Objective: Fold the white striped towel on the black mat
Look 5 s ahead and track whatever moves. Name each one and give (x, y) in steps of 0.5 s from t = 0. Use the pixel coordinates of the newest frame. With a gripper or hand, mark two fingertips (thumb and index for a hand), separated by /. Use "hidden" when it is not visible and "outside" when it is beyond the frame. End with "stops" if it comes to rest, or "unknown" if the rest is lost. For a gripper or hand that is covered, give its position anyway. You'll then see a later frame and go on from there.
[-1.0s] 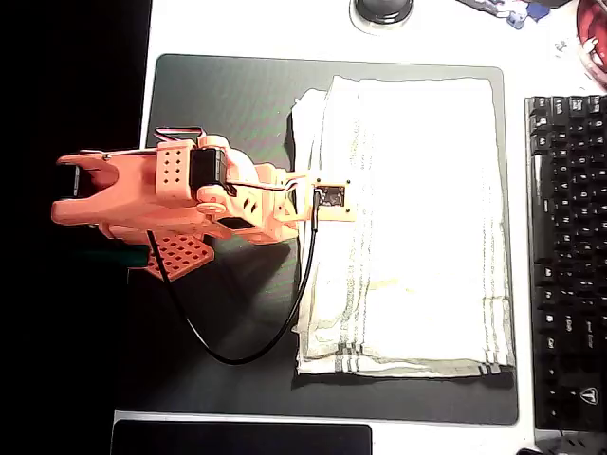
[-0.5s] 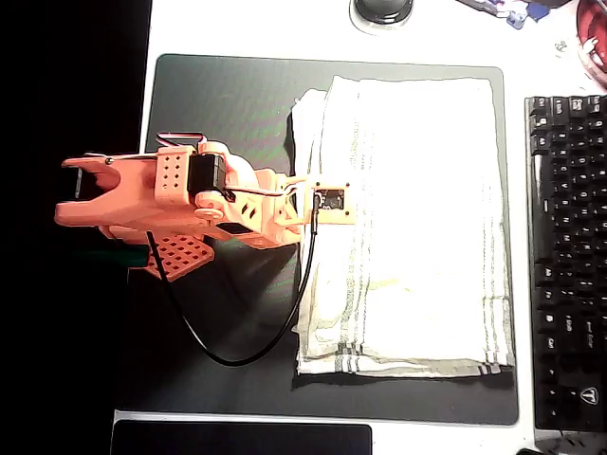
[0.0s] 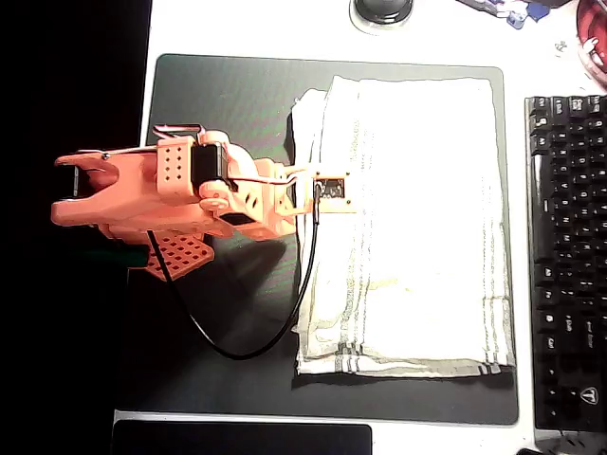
white striped towel: (402, 227) (402, 227) (402, 227) (402, 227) (402, 227) (402, 227) (401, 226) (390, 205) (396, 211) (401, 262) (406, 273)
orange robot gripper: (282, 219)/(282, 210) (305, 180)/(303, 172) (342, 133)/(339, 116) (385, 102)/(384, 67) (402, 104)/(402, 66) (403, 109)/(404, 81) (401, 101)/(402, 92) (388, 76)/(389, 67) (424, 98)/(425, 89) (425, 226)/(428, 217) (417, 292)/(422, 279)
human hand: outside outside (17, 389)/(31, 388) (83, 338)/(101, 345) (124, 317)/(137, 328) (144, 317)/(155, 330) (135, 330)/(150, 341) (85, 318)/(101, 328) outside outside outside

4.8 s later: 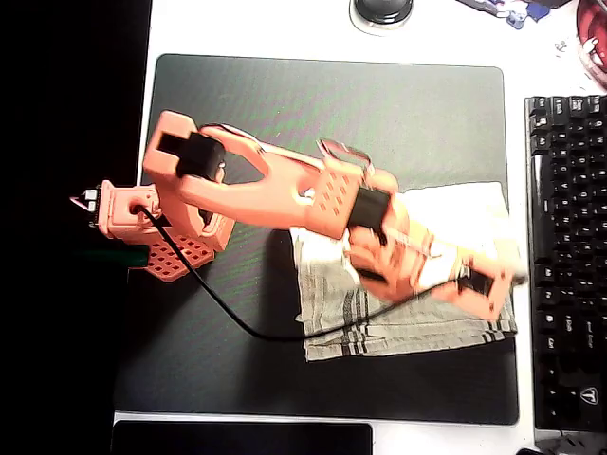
orange robot gripper: (425, 293)/(429, 284) (407, 291)/(414, 272) (375, 280)/(382, 259) (332, 270)/(334, 261) (332, 286)/(334, 277) (407, 244)/(409, 235) (456, 238)/(457, 229) (426, 235)/(426, 227) (373, 228)/(373, 219) (320, 220)/(320, 211) (289, 226)/(289, 218)

